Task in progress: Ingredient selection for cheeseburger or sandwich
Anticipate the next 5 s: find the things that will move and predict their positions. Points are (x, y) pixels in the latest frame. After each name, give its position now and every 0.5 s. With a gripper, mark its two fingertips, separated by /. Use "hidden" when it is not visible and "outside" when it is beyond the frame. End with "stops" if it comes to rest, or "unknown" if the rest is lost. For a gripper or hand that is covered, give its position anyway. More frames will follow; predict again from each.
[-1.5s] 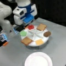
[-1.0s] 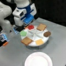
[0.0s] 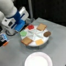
gripper: (19, 32)/(25, 24) (17, 34)/(22, 26) (15, 38)/(20, 29) (15, 39)/(18, 30) (16, 40)/(18, 31) (18, 43)/(20, 34) (17, 46)/(19, 38) (18, 45)/(19, 37) (20, 46)/(21, 38) (22, 46)/(23, 39) (24, 45)/(25, 38)

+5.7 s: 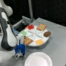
bread slice: (27, 41) (27, 41) (27, 41) (27, 41) (27, 41) (26, 42) (25, 43) (25, 43) (25, 44) (25, 47) (28, 50)
gripper: (25, 45)/(25, 38) (25, 45)/(25, 38) (25, 45)/(25, 38) (25, 43)/(25, 41) (25, 42)/(25, 41) (24, 43)/(24, 42) (23, 44)/(23, 43) (22, 44)/(23, 43) (22, 45)/(22, 44) (22, 48)/(22, 46) (24, 50)/(24, 49)

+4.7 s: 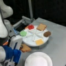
bread slice: (25, 48) (29, 51) (36, 54) (37, 57) (38, 60) (39, 63) (39, 63) (40, 64) stops
gripper: (22, 49)/(22, 48) (26, 51)/(27, 50) (33, 54)/(33, 53) (36, 59)/(37, 58) (37, 62)/(38, 61) (37, 63)/(38, 61) (37, 63)/(37, 61) (36, 65)/(38, 59) outside/(39, 57) (33, 64)/(37, 53) (31, 58)/(37, 48)

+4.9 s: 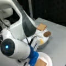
gripper: (32, 59)/(37, 49) (28, 51)/(34, 42) (26, 45)/(32, 37) (27, 39)/(33, 32) (26, 36)/(32, 30) (26, 35)/(32, 30) (28, 34)/(33, 29) (29, 34)/(34, 29) (30, 34)/(35, 29) (30, 35)/(35, 30) (31, 35)/(36, 30)

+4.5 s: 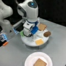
bread slice: (42, 27) (42, 27) (42, 27) (42, 27) (42, 27) (42, 27) (42, 27) (41, 27) (40, 27) (38, 26) (36, 26)
green lettuce leaf: (23, 34) (23, 34) (23, 34) (23, 34) (23, 34) (23, 34) (23, 34) (23, 34) (23, 35) (23, 37) (24, 38)
red tomato slice: hidden hidden hidden hidden hidden hidden hidden hidden (29, 28) (27, 29) (26, 30)
yellow cheese slice: (39, 42) (39, 42) (39, 42) (39, 42) (39, 42) (39, 42) (40, 42) (40, 42) (42, 41) (44, 40) (45, 39)
brown burger patty: (47, 34) (47, 34) (47, 34) (47, 34) (47, 34) (47, 34) (47, 34) (47, 34) (47, 33) (46, 31) (46, 30)
gripper: (30, 35)/(35, 30) (31, 35)/(36, 30) (32, 36)/(37, 31) (32, 36)/(37, 32) (32, 37)/(37, 32) (33, 37)/(37, 33) (33, 38)/(37, 33) (33, 38)/(37, 33) (33, 38)/(36, 32) (34, 38)/(36, 32) (35, 38)/(35, 32)

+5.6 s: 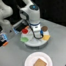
bread slice: (34, 26) (33, 27) (32, 27) (32, 27) (32, 27) (32, 27) (32, 27) (33, 27) stops
green lettuce leaf: (24, 40) (25, 41) (26, 41) (26, 41) (26, 41) (26, 41) (26, 41) (26, 41) stops
red tomato slice: (25, 31) (24, 32) (24, 33) (24, 33) (24, 33) (24, 33) (24, 33) (24, 32) stops
yellow cheese slice: (46, 37) (47, 36) (47, 36) (47, 35) (47, 35) (47, 35) (47, 36) (47, 36) stops
brown burger patty: (44, 29) (43, 28) (43, 28) (42, 28) (42, 28) (42, 28) (43, 28) (43, 28) stops
gripper: (36, 38)/(35, 33) (37, 38)/(35, 33) (38, 38)/(34, 33) (38, 38)/(34, 33) (38, 38)/(34, 33) (38, 38)/(34, 33) (38, 38)/(35, 33) (37, 38)/(35, 33) (37, 38)/(35, 33) (37, 37)/(35, 32) (37, 37)/(35, 32)

